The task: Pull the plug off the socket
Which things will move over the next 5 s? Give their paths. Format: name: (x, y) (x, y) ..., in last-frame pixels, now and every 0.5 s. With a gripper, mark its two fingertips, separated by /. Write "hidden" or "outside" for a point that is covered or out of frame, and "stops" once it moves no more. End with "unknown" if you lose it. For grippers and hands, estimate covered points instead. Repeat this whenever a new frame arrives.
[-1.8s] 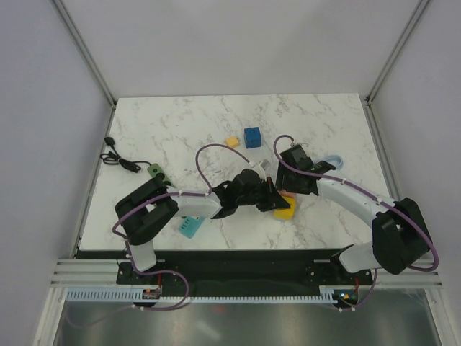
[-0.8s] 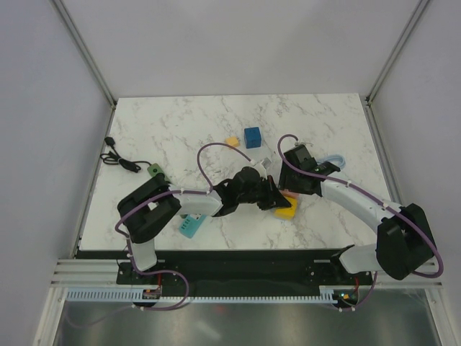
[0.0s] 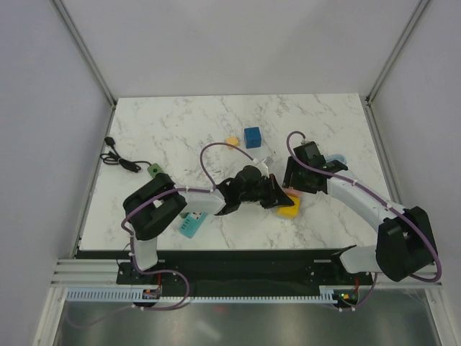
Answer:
pink cube plug: (294, 188) (295, 188) (296, 188) (298, 186) (309, 178) (297, 154) (283, 145) (273, 141) (270, 139) (274, 144) (276, 145)
robot's left gripper: (292, 203)/(292, 203) (293, 202)/(293, 202) (292, 197)/(292, 197) (292, 197)/(292, 197) (292, 196)/(292, 196) (273, 188)/(280, 187) (246, 180)/(255, 180) (244, 189)/(253, 189) (247, 189)/(256, 189) (247, 189)/(255, 189) (252, 196)/(261, 197)
robot's right gripper: (284, 185)/(301, 189) (285, 184)/(302, 188) (289, 184)/(305, 189) (290, 179)/(306, 184) (302, 174)/(320, 180) (294, 152)/(309, 158) (279, 141)/(290, 148) (271, 137)/(281, 144) (268, 135)/(278, 142) (267, 137)/(282, 145) (275, 130)/(293, 137)

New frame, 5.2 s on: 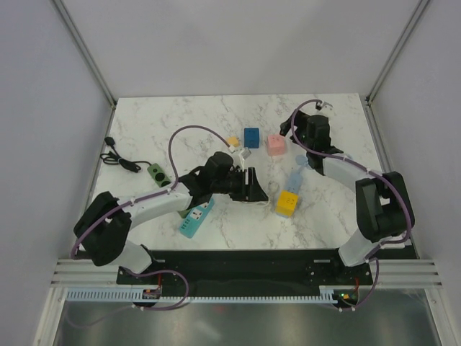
large yellow cube plug: (287, 203) (287, 203) (287, 203) (287, 203) (283, 201) (280, 197) (280, 195) (283, 197) (283, 199) stops
robot's left gripper: (257, 197)/(267, 198) (278, 193)/(293, 201) (279, 193)/(297, 205) (281, 195)/(297, 206) (277, 194)/(293, 203) (273, 189)/(288, 196) (275, 187)/(290, 194) (279, 189)/(293, 194) (277, 194)/(291, 198) (277, 195)/(293, 200) (277, 197)/(294, 203)
robot's right gripper: (283, 125)/(302, 133) (303, 149)/(322, 161) (318, 163)/(335, 178) (306, 165)/(322, 177) (299, 167)/(313, 178) (295, 174)/(307, 185) (292, 177)/(300, 188) (286, 181)/(292, 191) (289, 186)/(292, 190) stops

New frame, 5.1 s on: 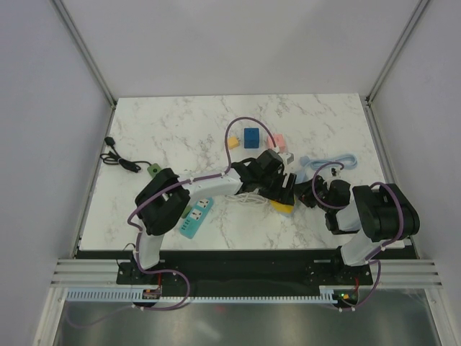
large yellow cube plug: (283, 201) (284, 202) (283, 202) (282, 200) (277, 188) (242, 163) (214, 139) (209, 135) (212, 140) (211, 142) (207, 146)
robot's left gripper: (278, 198)/(293, 204) (278, 199)/(292, 204) (276, 198)/(291, 203) (276, 197)/(290, 201) (271, 182)/(285, 184) (243, 166)/(258, 167) (202, 143)/(215, 136) (207, 137)/(215, 128) (208, 144)/(215, 133) (206, 148)/(216, 133) (196, 150)/(208, 133)

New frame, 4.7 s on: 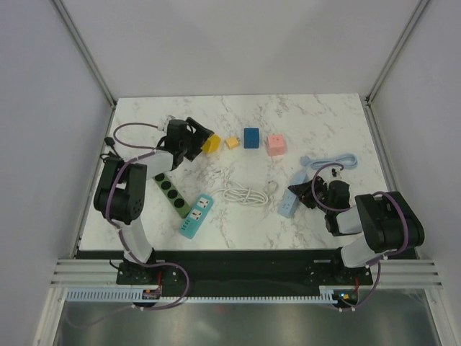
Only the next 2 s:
robot's left gripper: (201, 149)/(212, 132) (198, 155)/(212, 139) (222, 199)/(240, 195) (228, 228)/(243, 230) (222, 228)/(235, 233)
robot's right gripper: (289, 187)/(292, 191) (289, 187)/(293, 191) (290, 188)/(294, 191) (294, 183)/(309, 192) (302, 186)/(323, 195)

